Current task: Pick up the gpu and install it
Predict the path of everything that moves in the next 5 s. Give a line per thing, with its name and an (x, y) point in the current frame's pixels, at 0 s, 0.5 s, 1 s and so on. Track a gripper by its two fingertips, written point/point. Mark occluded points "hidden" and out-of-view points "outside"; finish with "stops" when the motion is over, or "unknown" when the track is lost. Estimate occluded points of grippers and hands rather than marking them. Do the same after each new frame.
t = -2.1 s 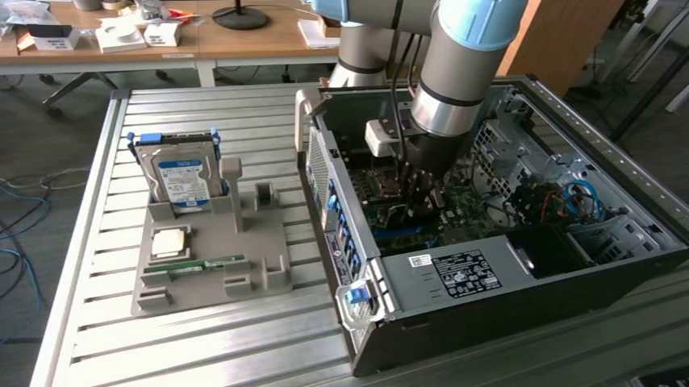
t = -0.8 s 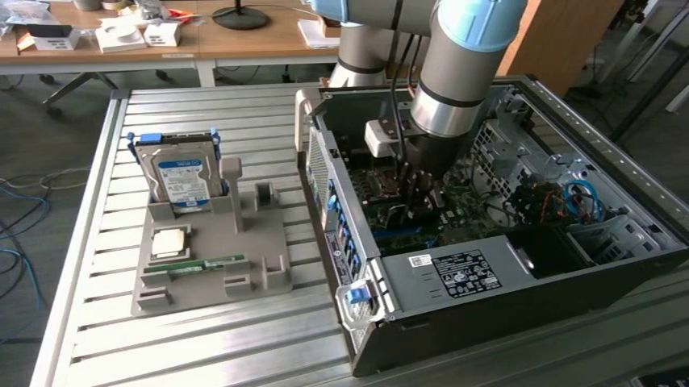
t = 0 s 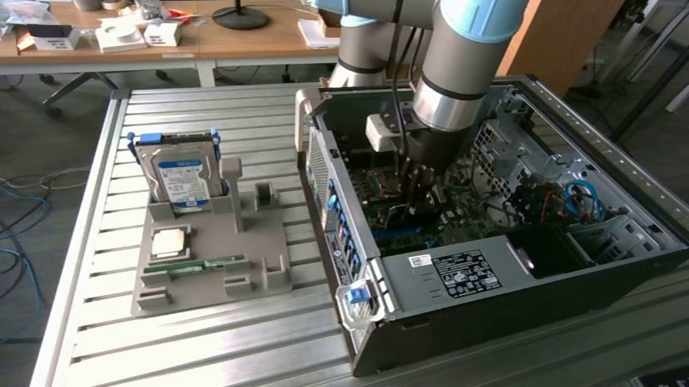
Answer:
gripper: (405, 205)/(411, 217) (408, 198)/(414, 210) (410, 190)/(417, 202) (414, 178)/(421, 191) (416, 171)/(423, 183) (418, 165)/(425, 177) (420, 160)/(427, 173) (421, 157)/(428, 169) stops

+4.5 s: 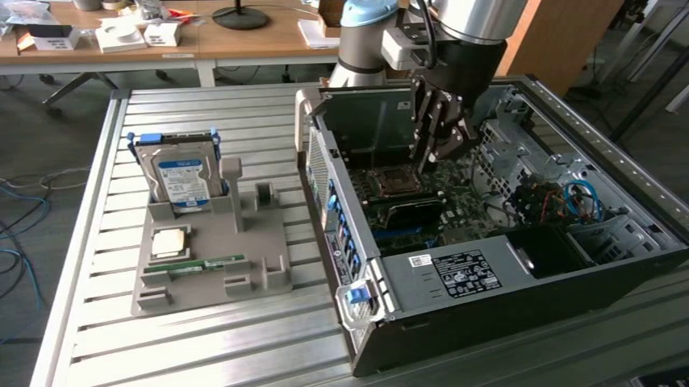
gripper: (421, 157)/(428, 169) (419, 155)/(430, 171) (418, 151)/(432, 173) (418, 151)/(432, 174) (421, 157)/(428, 169) (424, 162)/(425, 164) (424, 163)/(424, 163) (423, 166)/(423, 166) (421, 171)/(422, 171) (420, 176)/(420, 176) (419, 180)/(419, 180)

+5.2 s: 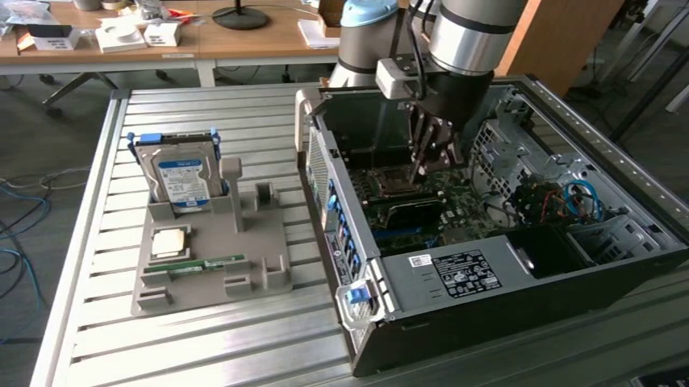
gripper: (419, 180)/(419, 180) (418, 179)/(418, 179) (415, 177)/(415, 177) (414, 178)/(414, 178) (412, 182)/(412, 182) (411, 184)/(411, 184) (409, 186)/(409, 186) (406, 189)/(407, 189) (406, 191)/(406, 191) stops

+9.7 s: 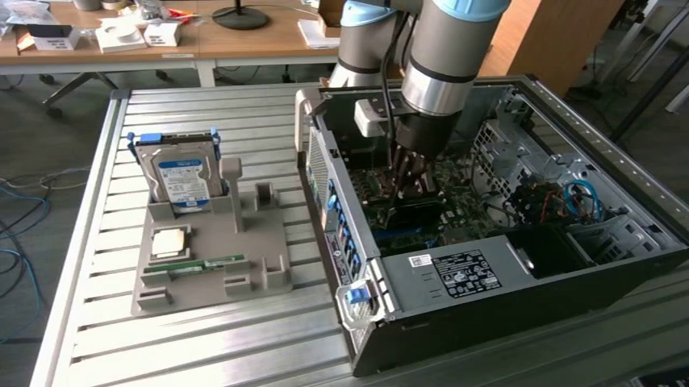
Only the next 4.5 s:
gripper: (400, 202)/(400, 202) (399, 203)/(400, 203) (399, 203)/(399, 203) (399, 203)/(399, 204) (399, 204)/(399, 204) (399, 204)/(399, 204) (399, 201)/(400, 202) (401, 194)/(402, 195) (406, 177)/(407, 178) (407, 175)/(407, 176)

